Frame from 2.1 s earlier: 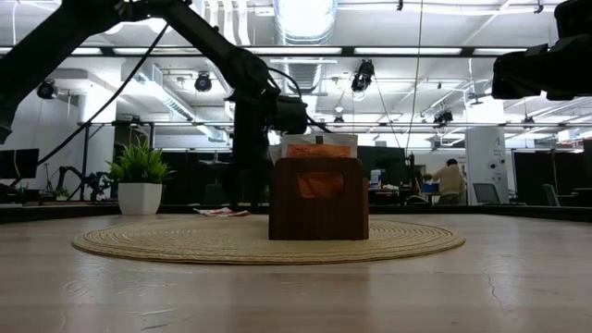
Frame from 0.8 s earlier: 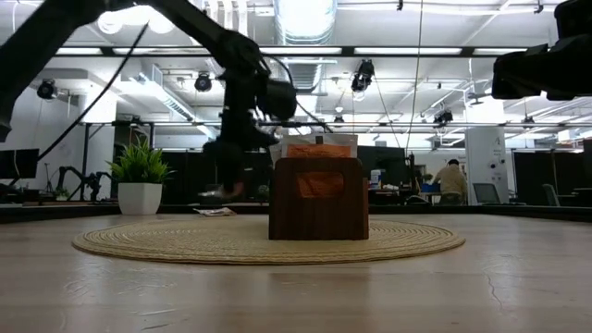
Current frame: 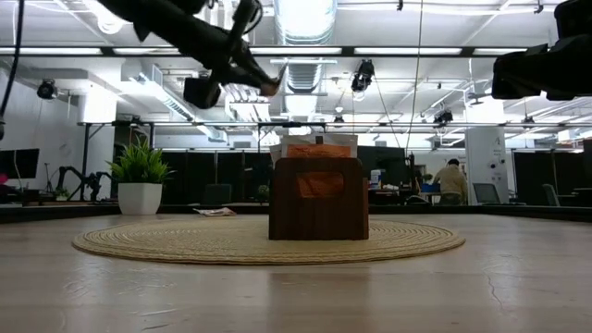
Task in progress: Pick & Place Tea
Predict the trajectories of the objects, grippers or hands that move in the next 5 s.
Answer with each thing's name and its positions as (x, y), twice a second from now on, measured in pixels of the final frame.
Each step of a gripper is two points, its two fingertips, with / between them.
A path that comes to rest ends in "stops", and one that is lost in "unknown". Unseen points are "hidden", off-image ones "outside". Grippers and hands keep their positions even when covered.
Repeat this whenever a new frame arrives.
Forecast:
red tea packet: (274, 82) (289, 93) (298, 136) hidden hidden hidden hidden hidden hidden hidden hidden
robot's left gripper: (265, 77)/(265, 76) (279, 89)/(279, 87) (304, 128)/(304, 126) (300, 157)/(301, 156) (305, 151)/(306, 149) (309, 146)/(315, 135) (313, 144)/(324, 122) (277, 124)/(291, 104) (295, 121)/(297, 119) (317, 123)/(317, 123) (319, 160)/(319, 160)

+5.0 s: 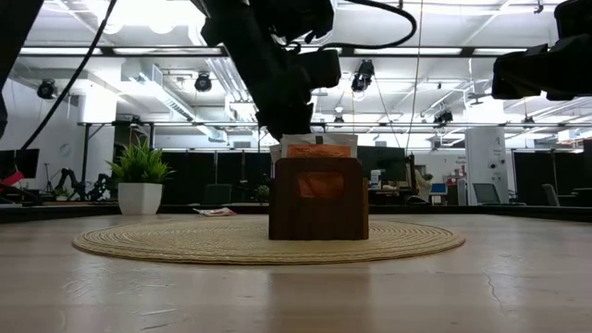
wooden tea box: (318, 197) (318, 197) (318, 197) (321, 197) (298, 197) (305, 197) (316, 198) (296, 198) (288, 198) stops
round woven placemat: (268, 239) (268, 239) (268, 239) (273, 237) (254, 235) (260, 234) (272, 233) (259, 232) (253, 232) stops
robot's left gripper: (319, 160)/(319, 160) (301, 144)/(301, 144) (295, 147)/(295, 147) (315, 215)/(315, 215) (300, 128)/(300, 128) (280, 167)/(280, 167) (304, 205)/(304, 205) (288, 126)/(288, 126) (259, 130)/(259, 130) (257, 131)/(256, 132) (227, 138)/(225, 144)

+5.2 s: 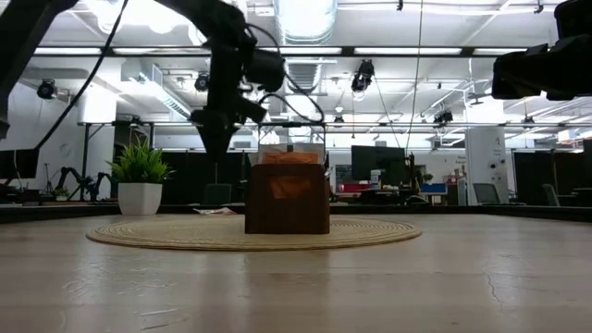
yellow-orange tea packet: (215, 212) (215, 212) (215, 212) (215, 212) (215, 212) (218, 212) (238, 181) (258, 150) (273, 132) (281, 124) hidden
robot's left gripper: (217, 148)/(213, 153) (193, 167)/(195, 171) (190, 182)/(203, 181) (188, 194)/(202, 193) (193, 195)/(206, 194) (196, 200)/(199, 199) (217, 179)/(217, 179) (259, 123)/(259, 123) (275, 102)/(275, 102) (286, 90)/(286, 90) (301, 99)/(301, 99)

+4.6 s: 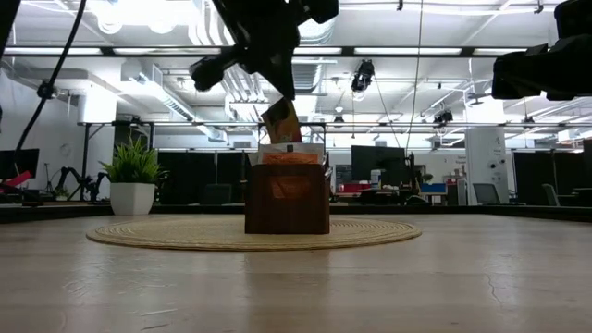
wooden tea box: (288, 198) (288, 198) (288, 198) (288, 198) (288, 198) (288, 198) (288, 198) (288, 198) (278, 198) stops
robot's left gripper: (288, 92)/(288, 92) (301, 108)/(301, 108) (295, 124)/(295, 124) (299, 135)/(299, 135) (310, 125)/(298, 132) (314, 85)/(294, 102) (287, 123)/(284, 123) (287, 155)/(287, 155) (282, 194)/(282, 194) (279, 144)/(279, 144) (281, 155)/(281, 155)

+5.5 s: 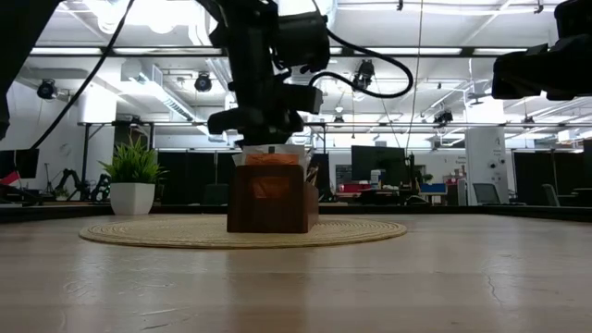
robot's left gripper: (278, 177)/(278, 177) (280, 136)/(279, 136) (303, 117)/(301, 122) (318, 127)/(315, 132) (299, 151)/(293, 155) (317, 125)/(312, 129) (307, 148)/(303, 153) (272, 122)/(267, 126) (268, 154)/(263, 156) (291, 138)/(287, 141) (278, 84)/(276, 85)

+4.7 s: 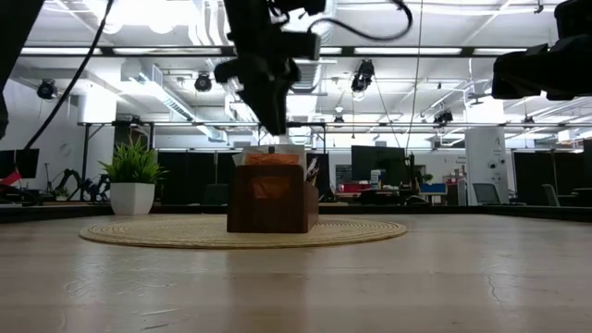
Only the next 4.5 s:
robot's left gripper: (281, 129)/(278, 132) (277, 61)/(278, 59) (244, 64)/(246, 60) (181, 59)/(183, 52) (153, 62)/(154, 54) (145, 60)/(147, 54) (151, 86)/(148, 81) (153, 90)/(150, 85) stops

